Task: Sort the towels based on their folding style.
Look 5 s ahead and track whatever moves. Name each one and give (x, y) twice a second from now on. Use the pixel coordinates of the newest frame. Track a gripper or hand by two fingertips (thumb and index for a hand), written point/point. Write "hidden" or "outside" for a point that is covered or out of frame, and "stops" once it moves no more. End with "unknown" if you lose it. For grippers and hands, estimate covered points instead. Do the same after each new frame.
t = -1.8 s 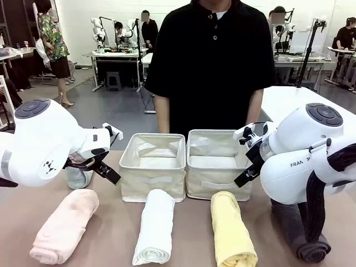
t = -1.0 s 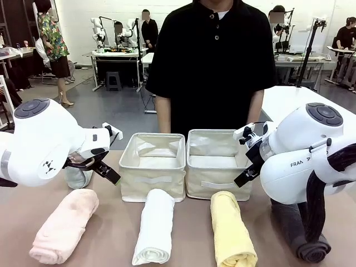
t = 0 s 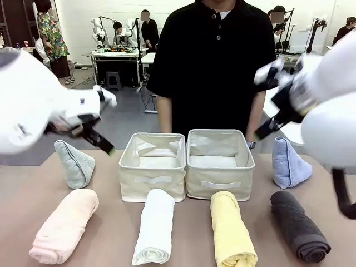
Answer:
pink rolled towel: (65, 226) (65, 226) (65, 226) (65, 226) (65, 226) (65, 226) (65, 226) (65, 226) (91, 185) (136, 168) (185, 159)
hand on the left: outside outside outside outside outside (166, 144)/(159, 150) (116, 179)/(98, 186) (88, 221)/(50, 230) (108, 179)/(69, 185) (150, 161)/(127, 166) (195, 154)/(190, 158)
robot's left gripper: (112, 156)/(94, 143) (94, 104)/(72, 85) (89, 99)/(67, 80) (81, 92)/(66, 81) outside outside outside outside outside outside (26, 120)/(5, 115)
robot's right gripper: (278, 125)/(255, 140) (300, 75)/(272, 96) (300, 73)/(272, 94) (306, 79)/(281, 92) outside outside outside stops

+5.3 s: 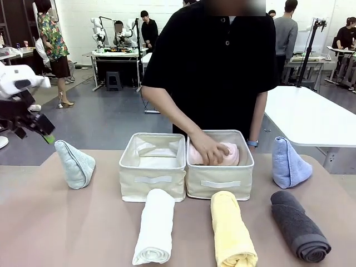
yellow rolled towel: (232, 231) (232, 231) (232, 231) (232, 231) (232, 231) (232, 231) (232, 231) (232, 231) (232, 232) (244, 201) (225, 147)
mint green triangle-folded towel: (76, 165) (76, 165) (76, 165) (76, 165) (76, 165) (77, 166) (77, 166) (63, 154) (33, 140) (29, 138) (44, 124)
hand on the left: (222, 149)/(228, 154) (208, 124)/(210, 128) (195, 118)/(192, 124) outside outside outside outside outside outside outside outside
hand on the right: outside outside outside outside outside outside (221, 107)/(221, 113) (216, 156)/(232, 175) (211, 213)/(239, 236) (222, 187)/(263, 205) (224, 134)/(232, 156)
robot's left gripper: (50, 140)/(25, 136) (56, 147)/(31, 143) (63, 150)/(39, 147) (79, 154)/(53, 154) (78, 158)/(57, 158) (72, 159)/(65, 158) (71, 159)/(65, 158) (57, 146)/(51, 145) (5, 125)/outside (6, 127)/outside (17, 120)/(11, 118)

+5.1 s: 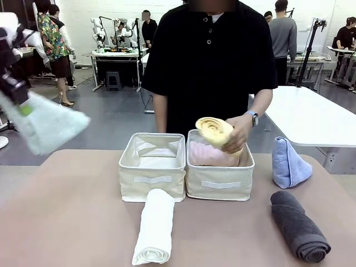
yellow rolled towel: (219, 136) (216, 155) (216, 161) (216, 164) stops
mint green triangle-folded towel: (47, 121) (120, 105) (145, 126) (145, 137) (146, 140) (144, 141) (143, 145) (144, 148) (147, 148) (145, 157) (143, 161)
hand on the right: (224, 123)/(222, 146) (214, 145)/(203, 153) (209, 154)/(195, 161) (209, 156)/(196, 166) (217, 121)/(213, 127) outside outside outside outside outside outside
robot's left gripper: (30, 111)/(24, 108) (102, 89)/(101, 86) (127, 108)/(129, 104) (125, 114)/(128, 110) (128, 117)/(130, 113) (127, 122)/(130, 118) (127, 127)/(129, 124) (130, 132)/(131, 128) (135, 132)/(136, 128) (135, 147)/(137, 143) (132, 162)/(137, 148)

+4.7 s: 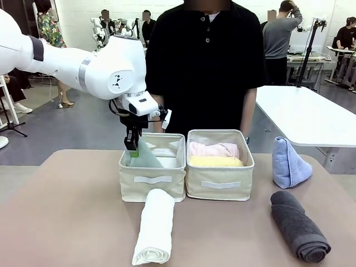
white rolled towel: (155, 228) (155, 228) (155, 228) (155, 228) (167, 209) (190, 184) (215, 165) hidden hidden hidden hidden
hand on the left: outside outside (194, 158)/(190, 167) (178, 204)/(158, 218) (180, 188)/(156, 202) (200, 167)/(190, 181) (222, 155)/(233, 164) (211, 158)/(220, 162) (190, 129)/(186, 134) outside outside
robot's left gripper: (134, 156)/(137, 148) (132, 162)/(137, 149) (133, 156)/(139, 141) (60, 95)/(74, 75) outside/(12, 95) outside/(11, 94) outside/(11, 94) outside outside outside outside

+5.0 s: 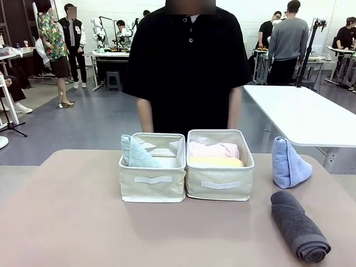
dark gray rolled towel: (300, 227) (300, 227) (300, 227) (300, 227) (296, 214) (276, 186) (239, 163) (216, 149) stops
hand on the right: outside outside (252, 137)/(263, 151) (263, 177)/(291, 191) (272, 203)/(314, 215) (257, 176)/(290, 186) (224, 155)/(244, 167) (211, 129)/(218, 138) (230, 135)/(234, 142) outside outside
robot's right gripper: outside (340, 131)/(336, 148) (308, 151)/(302, 168) outside outside outside outside (326, 137)/(322, 156) (332, 134)/(328, 154) (299, 126)/(309, 148) (290, 127)/(305, 145)

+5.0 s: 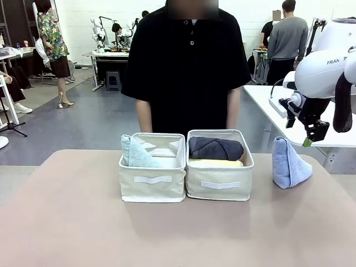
blue triangle-folded towel: (289, 165) (289, 165) (289, 165) (289, 165) (289, 165) (289, 165) (288, 165) (288, 158) (291, 133) (296, 97) (291, 90)
robot's right gripper: (290, 127)/(305, 145) (289, 127)/(304, 144) (288, 130)/(304, 145) (286, 132)/(301, 145) (280, 140)/(294, 151) (275, 148)/(285, 155) (278, 151)/(281, 153) (278, 150)/(281, 152) (283, 119)/(285, 121) (287, 73)/(288, 76) (285, 74)/(286, 76)

